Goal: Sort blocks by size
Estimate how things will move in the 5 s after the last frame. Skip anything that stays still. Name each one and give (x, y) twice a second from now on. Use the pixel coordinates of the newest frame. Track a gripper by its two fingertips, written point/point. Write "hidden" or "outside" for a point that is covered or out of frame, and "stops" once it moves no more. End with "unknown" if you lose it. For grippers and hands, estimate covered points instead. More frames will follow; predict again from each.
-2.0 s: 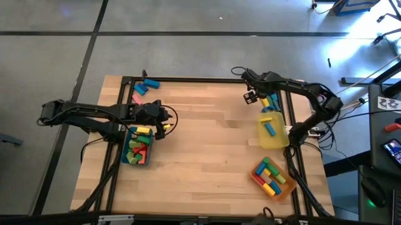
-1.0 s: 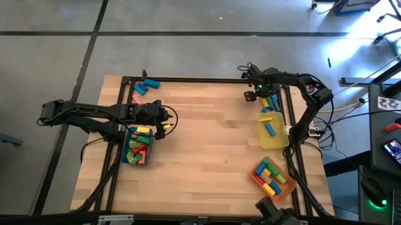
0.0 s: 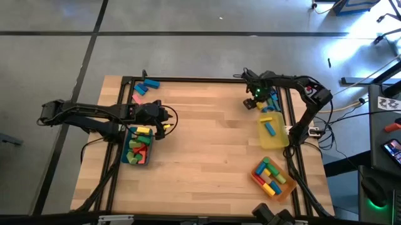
yellow block: (259, 104) (260, 106) (261, 106) (262, 103) (263, 114) (264, 126) (264, 139) stops
robot's right gripper: (254, 107)/(262, 102) (254, 107)/(260, 104) (255, 107)/(258, 104) (257, 103)/(261, 101) (263, 107)/(267, 105) (269, 123)/(273, 121) (266, 124)/(271, 121) (251, 97)/(260, 94) (255, 93)/(264, 90) (253, 90)/(262, 89) (252, 89)/(261, 88)

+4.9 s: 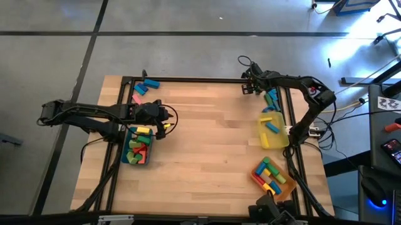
green block: hidden hidden (251, 97) (251, 99) (252, 99) hidden hidden hidden hidden (266, 129) (266, 129)
robot's right gripper: (252, 89)/(261, 88) (249, 90)/(258, 88) (243, 100)/(251, 97) (247, 101)/(256, 98) (247, 103)/(253, 100) (248, 102)/(252, 101) (256, 102)/(260, 100) (269, 108)/(273, 107) (274, 120)/(278, 119) (267, 125)/(273, 124) (259, 116)/(267, 114)

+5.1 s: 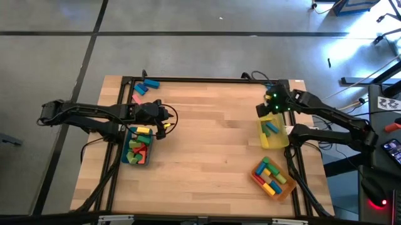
green block: hidden hidden (269, 99) (269, 99) (269, 99) (269, 100) (266, 101) (256, 104) stops
robot's right gripper: (258, 111)/(266, 109) (262, 103)/(268, 101) (264, 97)/(266, 96) (266, 95)/(266, 95) (269, 93)/(269, 93) (270, 95)/(271, 95) (267, 98)/(267, 98) (253, 99)/(253, 99) (256, 106)/(257, 104) (254, 108)/(258, 101) (253, 108)/(256, 103)

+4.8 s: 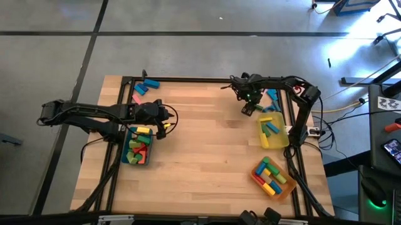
green block: (258, 107) (257, 107) (256, 105) (256, 102) (260, 107) (267, 119) (270, 128) stops
robot's right gripper: (253, 109)/(257, 103) (253, 108)/(254, 105) (253, 107)/(254, 105) (250, 100)/(251, 98) (256, 107)/(258, 105) (265, 120)/(267, 119) (267, 125)/(271, 122) (256, 106)/(263, 100) (261, 87)/(268, 83) (272, 91)/(272, 91) (272, 92)/(272, 92)

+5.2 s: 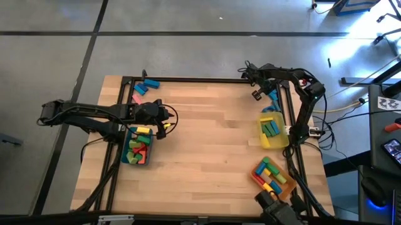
blue block: (272, 95) (272, 95) (271, 96) (268, 98) (267, 99) (267, 99) (268, 98) (268, 98) (268, 97) (271, 101) (272, 114)
robot's right gripper: (272, 92)/(272, 91) (271, 91)/(271, 91) (270, 91)/(270, 90) (262, 96)/(262, 95) (265, 95)/(266, 95) (263, 101)/(267, 94) (266, 102)/(269, 96) (267, 100)/(268, 97) (267, 100)/(268, 96) (269, 98)/(272, 95) (272, 117)/(275, 115)

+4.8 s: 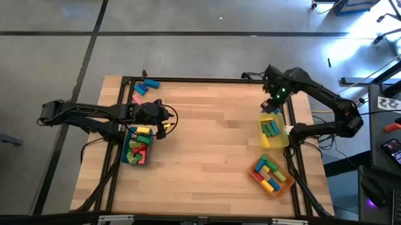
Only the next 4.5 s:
blue block: (273, 108) (269, 122) (267, 127) stops
blue block: (152, 83) (152, 83) (152, 83) hidden hidden hidden (152, 83) (152, 83) (157, 91) (165, 101)
robot's left gripper: (174, 117)/(175, 123) (174, 117)/(175, 123) (174, 116)/(175, 123) (162, 94)/(166, 99) (156, 78)/(161, 82) (155, 76)/(159, 81) (152, 77)/(157, 81) (149, 78)/(153, 82) (160, 89)/(164, 93) (170, 101)/(170, 106)
robot's right gripper: (272, 107)/(275, 105) (269, 124)/(272, 122) (258, 119)/(265, 114) (226, 96)/(231, 87) (220, 86)/(224, 75) (213, 90)/(216, 79) stops

